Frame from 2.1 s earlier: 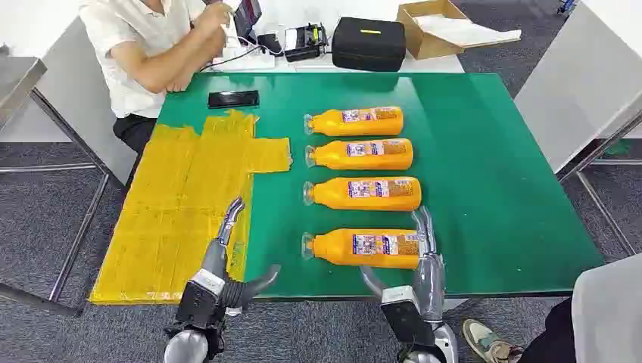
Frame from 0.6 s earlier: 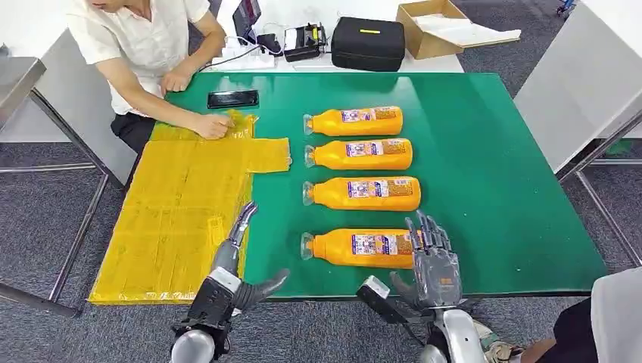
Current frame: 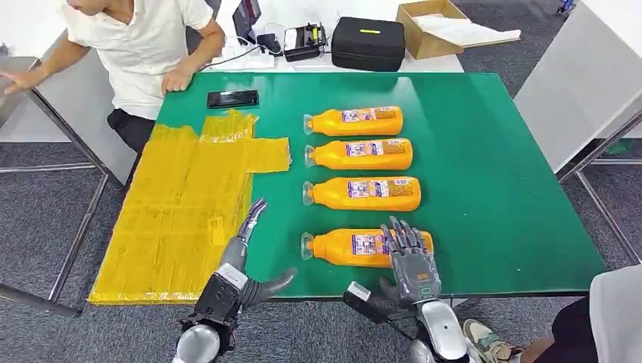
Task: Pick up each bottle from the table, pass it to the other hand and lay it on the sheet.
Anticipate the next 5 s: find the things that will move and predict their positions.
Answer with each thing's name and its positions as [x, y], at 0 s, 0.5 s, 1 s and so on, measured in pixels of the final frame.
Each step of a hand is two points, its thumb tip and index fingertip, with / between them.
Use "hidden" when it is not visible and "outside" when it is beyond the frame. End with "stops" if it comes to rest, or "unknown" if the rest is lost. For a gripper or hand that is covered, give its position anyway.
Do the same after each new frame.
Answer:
orange detergent bottle: [369, 248] [369, 248] [369, 247] [369, 241] [368, 229] [366, 216] [362, 204] [332, 208] [287, 223] [277, 228] [267, 223]
clear plastic drink cup: hidden [2, 98] [126, 67] [185, 41] [191, 37] [186, 39] [151, 54] [103, 74] hidden hidden hidden
left robot hand: [295, 270]/[264, 202] [296, 269]/[267, 201] [294, 268]/[264, 199] [294, 269]/[265, 199] [292, 269]/[264, 203] [286, 268]/[258, 209] [282, 268]/[256, 215] [284, 265]/[261, 215] [290, 255]/[269, 208] [294, 247]/[278, 193] [286, 242]/[268, 191]
right robot hand: [382, 280]/[383, 226] [378, 277]/[382, 222] [382, 274]/[393, 217] [388, 269]/[397, 220] [388, 260]/[398, 217] [382, 251]/[397, 209] [375, 242]/[394, 200] [346, 245]/[364, 200] [309, 262]/[320, 213] [297, 269]/[308, 219] [326, 263]/[347, 213]
left hand of person in white shirt (as seen in image): [8, 90]/[0, 73] [5, 88]/[0, 97] [130, 67]/[128, 78] [184, 41]/[195, 46] [192, 35]/[203, 40] [188, 36]/[200, 41] [155, 55]/[166, 63] [108, 84]/[118, 94] outside [201, 65]/[208, 63] [202, 63]/[209, 63]

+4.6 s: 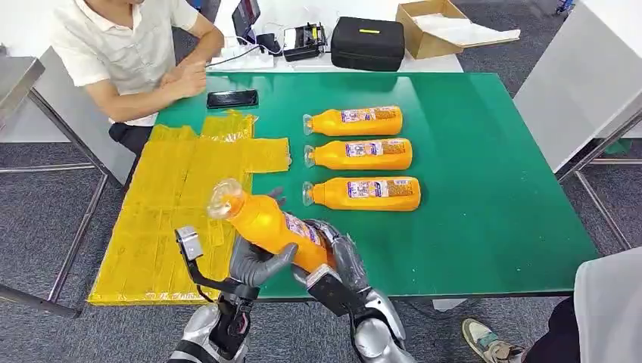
orange detergent bottle: [275, 229] [266, 222] [256, 216] [237, 213] [211, 218] [212, 226] [214, 223] stops
left robot hand: [295, 246]/[280, 191] [284, 241]/[265, 191] [273, 236]/[250, 191] [257, 232]/[237, 190] [236, 232]/[230, 191] [234, 239]/[233, 201] [239, 237]/[237, 200] [248, 232]/[245, 194] [260, 238]/[257, 198] [273, 247]/[275, 193] [289, 253]/[293, 189]
right robot hand: [295, 271]/[306, 221] [334, 261]/[357, 211] [372, 251]/[408, 201] [398, 240]/[443, 190] [400, 229]/[450, 179] [391, 230]/[438, 179] [385, 229]/[431, 179] [382, 230]/[426, 180] [383, 236]/[425, 186] [388, 240]/[430, 191] [393, 243]/[434, 194]
left hand of person in white shirt (as seen in image): [201, 65]/[208, 63] [203, 63]/[210, 63] [204, 61]/[212, 63] [206, 59]/[214, 63] [206, 59]/[214, 63] [206, 59]/[214, 64] [207, 61]/[215, 66] [207, 63]/[215, 68] [207, 62]/[215, 67] [212, 49]/[220, 50] [259, 100]/[268, 102]
human hand with red bead bracelet: outside outside outside [620, 92]/[603, 100] [575, 97]/[549, 104] [553, 122]/[527, 131] [545, 134]/[519, 143] [554, 124]/[529, 133] outside outside outside

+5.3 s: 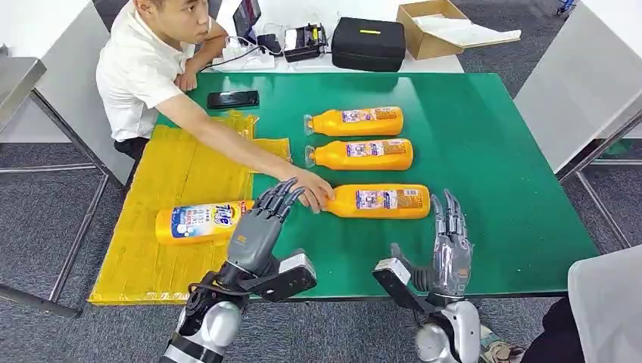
orange detergent bottle: [218, 221] [218, 221] [218, 221] [213, 191] [209, 160] [206, 135] [207, 127] stops
orange detergent bottle: [372, 201] [382, 239] [381, 234] [379, 231] [378, 228] [376, 226] [376, 226] [377, 215] [378, 213] [378, 213] [360, 195]
left robot hand: [301, 253]/[303, 189] [303, 252]/[305, 188] [303, 252]/[304, 188] [314, 262]/[312, 194] [325, 273]/[320, 201] [334, 282]/[327, 207] [336, 283]/[329, 207] [339, 287]/[331, 209] [339, 288]/[332, 210] [339, 289]/[332, 210] [293, 257]/[264, 203]
right robot hand: [395, 245]/[434, 196] [395, 245]/[434, 196] [395, 246]/[434, 196] [394, 247]/[426, 197] [392, 249]/[417, 198] [391, 251]/[410, 199] [391, 251]/[409, 199] [396, 242]/[405, 201] [399, 239]/[405, 199] [399, 239]/[405, 199] [374, 235]/[391, 195]
left hand of person in white shirt (as seen in image): [323, 191]/[332, 199] [329, 217]/[337, 230] [315, 191]/[330, 204] [282, 157]/[296, 169] [249, 124]/[263, 134] [221, 99]/[234, 109] [214, 107]/[226, 122] [191, 30]/[200, 37] [188, 51]/[198, 54] [189, 48]/[199, 51] [188, 42]/[199, 45]
right hand of person in white shirt (as seen in image): [179, 80]/[180, 90] [186, 81]/[188, 91] [180, 85]/[179, 96] [177, 84]/[176, 96] [174, 83]/[173, 95] [172, 82]/[171, 95] [174, 82]/[174, 96] [180, 88]/[179, 99] [175, 92]/[176, 105] stops

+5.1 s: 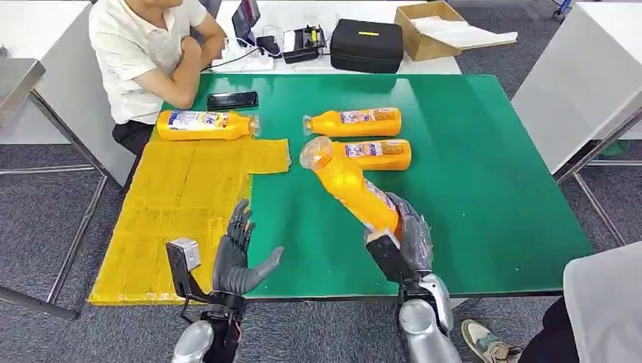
orange detergent bottle: [355, 191] [329, 201] [310, 211] [302, 219] [293, 227] [280, 230] [272, 223] [267, 220] [257, 221] [241, 215] [226, 217]
left robot hand: [282, 250]/[247, 202] [283, 247]/[256, 198] [287, 245]/[264, 197] [296, 246]/[272, 197] [304, 247]/[280, 197] [300, 235]/[275, 188] [294, 226]/[269, 196] [289, 219]/[259, 193] [278, 237]/[252, 196] [257, 236]/[249, 190] [244, 233]/[247, 194]
right robot hand: [367, 234]/[387, 194] [346, 240]/[362, 197] [329, 246]/[341, 201] [318, 253]/[329, 207] [308, 259]/[317, 212] [297, 261]/[305, 217] [285, 259]/[298, 221] [289, 269]/[304, 213] [355, 252]/[386, 203] [387, 240]/[427, 195] [392, 232]/[433, 189]
human hand with red bead bracelet: outside outside outside outside outside outside outside outside [638, 86]/[617, 104] [593, 101]/[567, 114] [552, 123]/[525, 133]

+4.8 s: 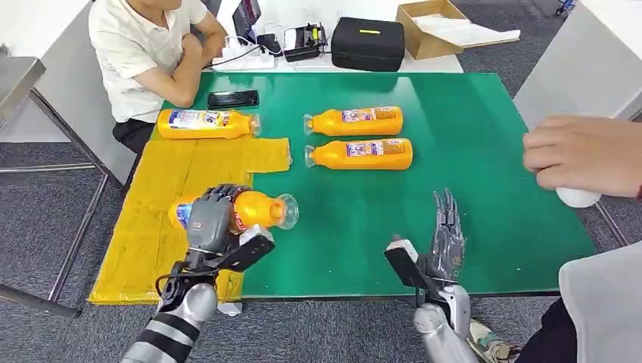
orange detergent bottle: [230, 213] [220, 223] [218, 219] [222, 211] [221, 216] [222, 218] [223, 218] [223, 218] [223, 218] [218, 205] [211, 185]
orange detergent bottle: [361, 154] [361, 154] [361, 154] [361, 154] [361, 154] [361, 154] [361, 154] [378, 192] [386, 212] stops
left robot hand: [245, 229]/[248, 188] [244, 239]/[246, 204] [242, 231]/[246, 200] [247, 225]/[250, 192] [252, 225]/[250, 192] [268, 233]/[270, 189] [290, 248]/[297, 188] [321, 267]/[318, 195] [342, 280]/[331, 200] [349, 283]/[334, 202] [351, 284]/[335, 203]
right robot hand: [395, 236]/[436, 193] [386, 228]/[427, 183] [379, 229]/[416, 183] [373, 230]/[411, 185] [370, 228]/[407, 183] [372, 235]/[409, 189] [376, 243]/[410, 197] [388, 243]/[415, 196] [404, 248]/[426, 199] [409, 246]/[426, 197] [403, 239]/[416, 189]
left hand of person in white shirt (as seen in image): [189, 37]/[200, 41] [188, 36]/[199, 40] [189, 40]/[200, 44] [189, 40]/[200, 44] [191, 35]/[202, 38] [206, 24]/[216, 32] [294, 95]/[300, 101] [320, 166]/[332, 164] [330, 190]/[346, 192] [305, 178]/[320, 186] [264, 162]/[276, 172]
human hand with red bead bracelet: [560, 119]/[533, 129] [540, 129]/[514, 137] [538, 127]/[512, 137] [550, 114]/[524, 124] [632, 77]/[608, 87] outside outside outside outside outside outside

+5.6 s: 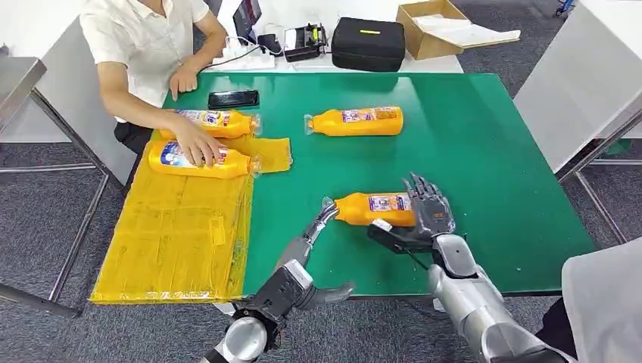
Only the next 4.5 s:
orange detergent bottle: [384, 209] [385, 206] [389, 200] [390, 201] [384, 204] [355, 205] [350, 204] [316, 212] [301, 208] [291, 205]
left robot hand: [353, 286]/[336, 205] [353, 287]/[337, 206] [353, 290]/[339, 211] [348, 285]/[329, 209] [323, 263]/[289, 200] [314, 257]/[282, 200] [314, 257]/[282, 201] [316, 236]/[281, 183] [308, 213]/[273, 169] [304, 199]/[268, 159]
right robot hand: [395, 231]/[405, 180] [399, 228]/[408, 181] [409, 223]/[414, 185] [412, 228]/[415, 189] [400, 242]/[410, 202] [368, 245]/[381, 201] [363, 243]/[377, 200] [334, 248]/[343, 203] [318, 245]/[327, 200] [309, 243]/[317, 199]
left hand of person in white shirt (as seen in image): [215, 143]/[223, 156] [216, 128]/[223, 141] [218, 71]/[222, 81] [199, 4]/[209, 4] [170, 2]/[180, 1] [157, 2]/[170, 0] [157, 2]/[169, 0] [157, 2]/[169, 0] [149, 3]/[143, 1] [143, 5]/[126, 2]

